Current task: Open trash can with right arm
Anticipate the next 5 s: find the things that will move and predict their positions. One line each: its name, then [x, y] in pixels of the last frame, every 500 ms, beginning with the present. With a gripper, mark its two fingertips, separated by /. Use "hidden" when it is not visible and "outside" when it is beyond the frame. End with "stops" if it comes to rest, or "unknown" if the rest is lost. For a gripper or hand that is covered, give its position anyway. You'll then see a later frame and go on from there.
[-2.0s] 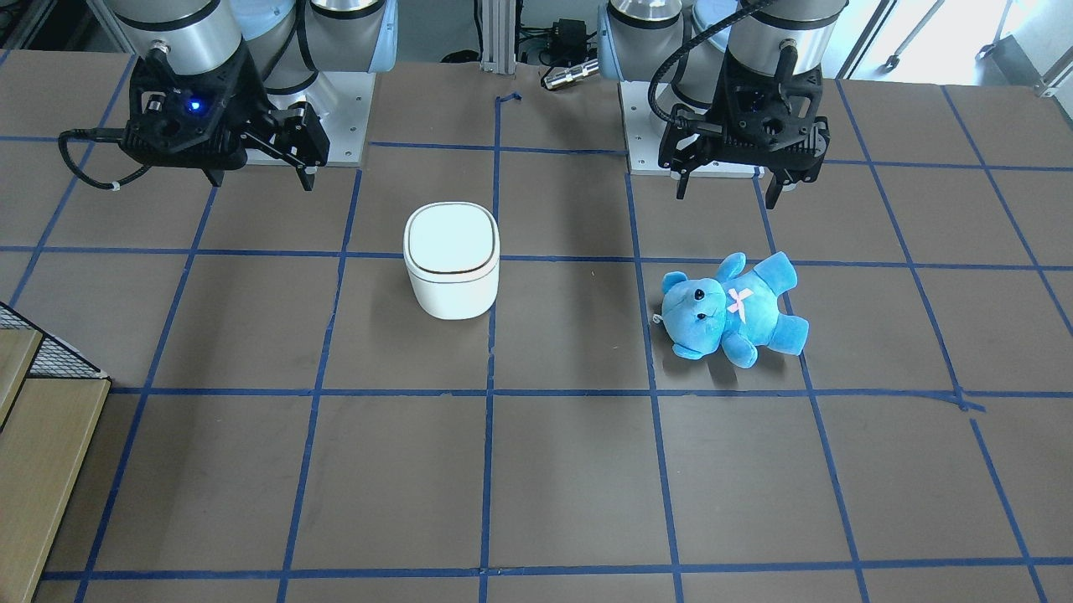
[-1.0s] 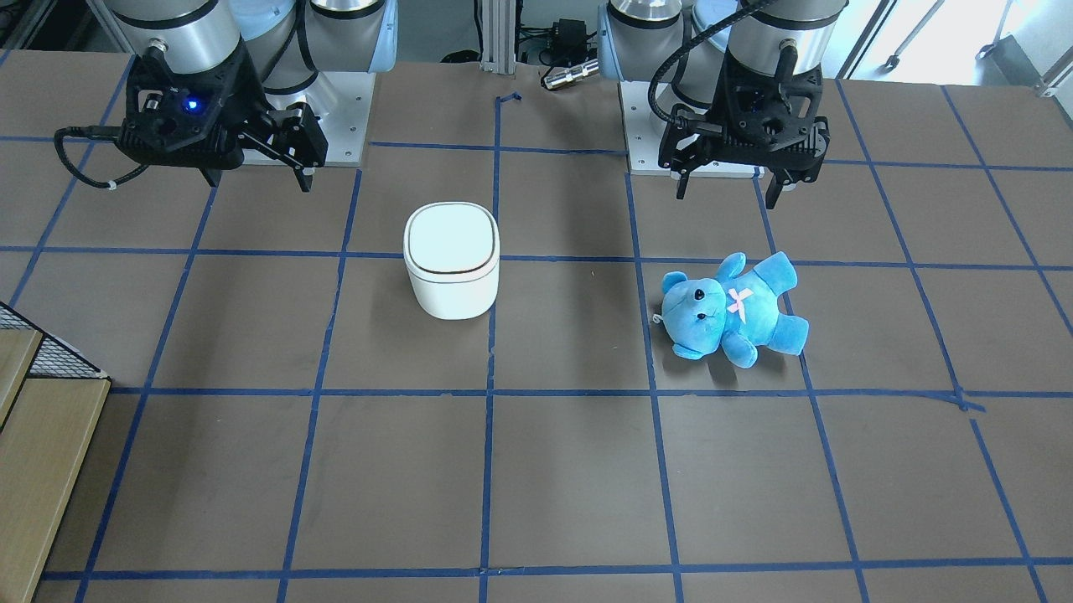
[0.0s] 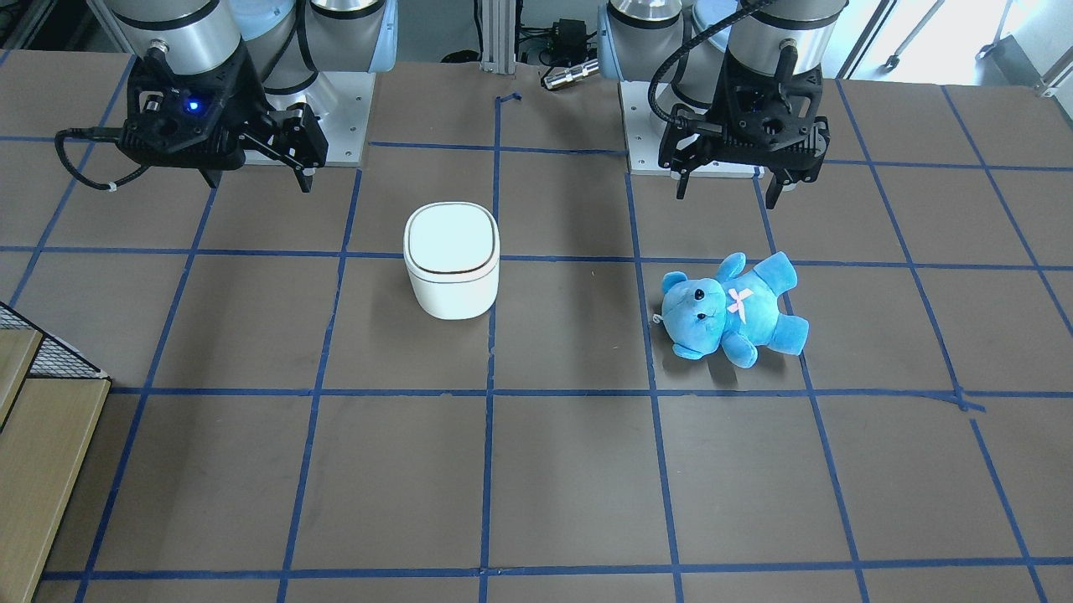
robot's right gripper: [303, 186]/[220, 180] [303, 188]/[219, 182] [304, 188]/[220, 182] [305, 188]/[223, 182] [306, 188]/[223, 182] [307, 188]/[224, 183] [307, 188]/[224, 182] [310, 188]/[228, 182] [310, 194]/[253, 191] [314, 202]/[314, 202] [371, 224]/[371, 224]

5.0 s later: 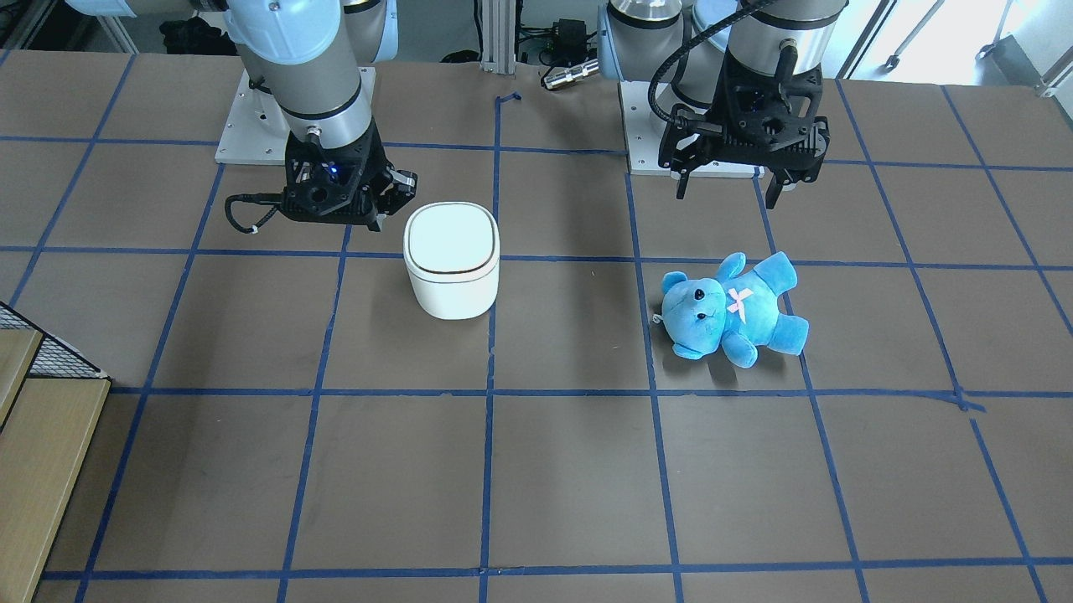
robot's right gripper: [374, 225]/[374, 225] [401, 231]/[401, 231] [415, 236]/[415, 236] [420, 239]/[419, 239] [420, 242]/[420, 242] [421, 242]/[420, 242] [421, 243]/[421, 243] [416, 239]/[416, 239] [386, 234]/[386, 234] [344, 231]/[333, 230] [298, 218]/[277, 216]

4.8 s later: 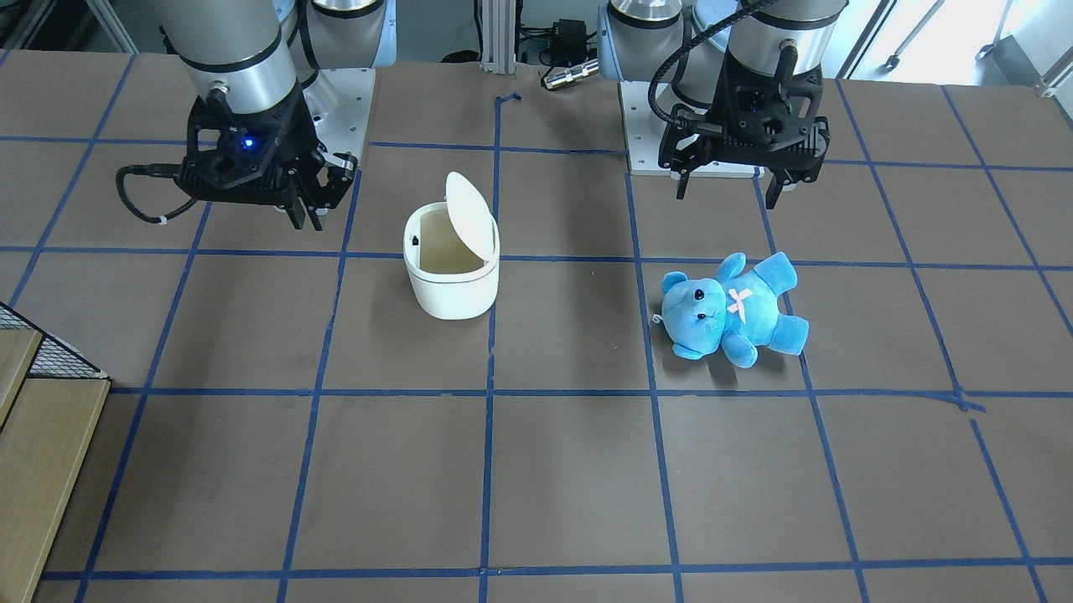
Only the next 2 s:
robot's right gripper: [320, 225]/[303, 223] [284, 211]/[261, 209] [290, 189]/[204, 183] stops

